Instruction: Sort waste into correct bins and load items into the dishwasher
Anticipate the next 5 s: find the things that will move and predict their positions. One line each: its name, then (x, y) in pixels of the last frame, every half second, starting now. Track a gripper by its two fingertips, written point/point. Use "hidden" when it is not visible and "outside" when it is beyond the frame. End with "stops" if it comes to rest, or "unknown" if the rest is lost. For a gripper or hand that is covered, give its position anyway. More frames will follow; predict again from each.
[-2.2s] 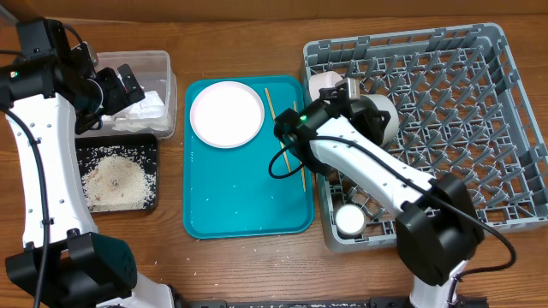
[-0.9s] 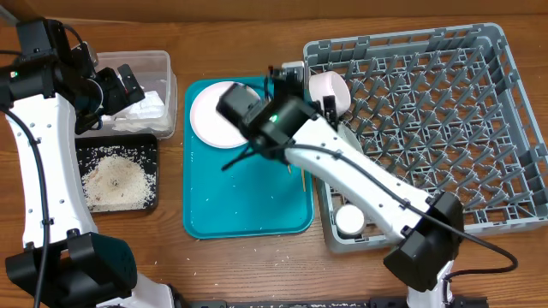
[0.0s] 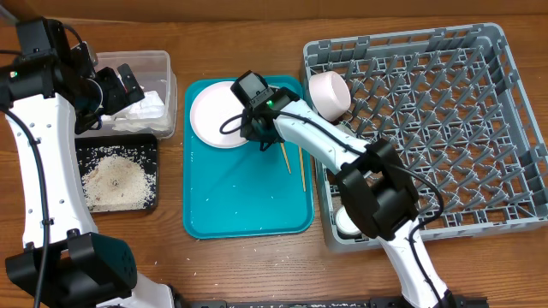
pink plate: (227, 114) (226, 139) (321, 67) (413, 21) (381, 80) stops
wooden chopstick: (277, 130) (277, 130) (277, 130) (277, 130) (277, 130) (277, 130) (277, 130) (274, 132) (267, 139) (297, 101) (389, 134)
robot's right gripper: (255, 131)/(264, 132) (264, 136)/(265, 136) (382, 58)/(382, 58) (441, 44)/(441, 44) (395, 72)/(418, 70) (332, 54)/(379, 58) (260, 116)/(290, 111) (264, 141)/(286, 137) (269, 150)/(270, 150) (303, 113)/(303, 113) (391, 144)/(392, 144)

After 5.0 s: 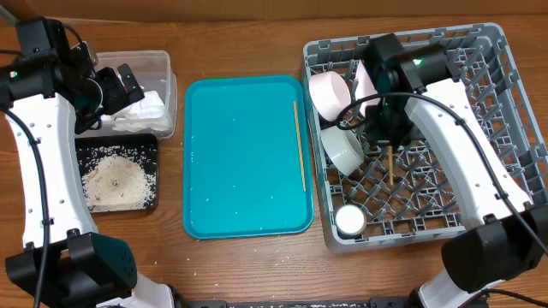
wooden chopstick: (389, 134) (370, 157) stops
wooden chopstick: (300, 146) (300, 146) (300, 146) (298, 147) (295, 147) (292, 147) (294, 115) (296, 84) (371, 128) (395, 148) (390, 150)
robot's right gripper: (391, 144)/(392, 144) (385, 153)/(400, 152) (295, 118)/(312, 114) (279, 146)/(295, 140) (287, 150)/(305, 144) (291, 163)/(295, 161) (282, 143)/(282, 143) (305, 113)/(305, 113) (405, 150)/(405, 150) (397, 163)/(411, 162) (371, 143)/(422, 144)

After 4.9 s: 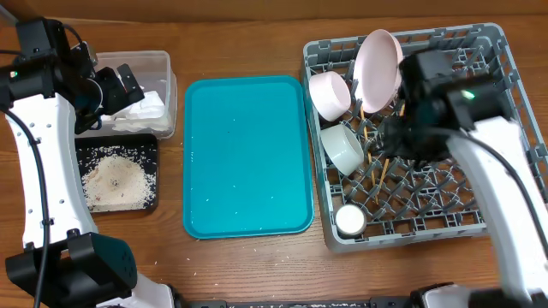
robot's left gripper: (102, 116)/(142, 92) (102, 116)/(142, 92) (102, 116)/(142, 92) (102, 116)/(142, 92) (102, 116)/(142, 92) (102, 116)/(142, 92) (100, 115)/(140, 92) (120, 94)/(167, 85) (149, 169)/(193, 169) (151, 181)/(196, 182) (150, 180)/(195, 181)
robot's right gripper: (387, 150)/(416, 150) (378, 140)/(430, 139) (413, 132)/(467, 128) (383, 173)/(426, 163) (381, 181)/(423, 170) stops

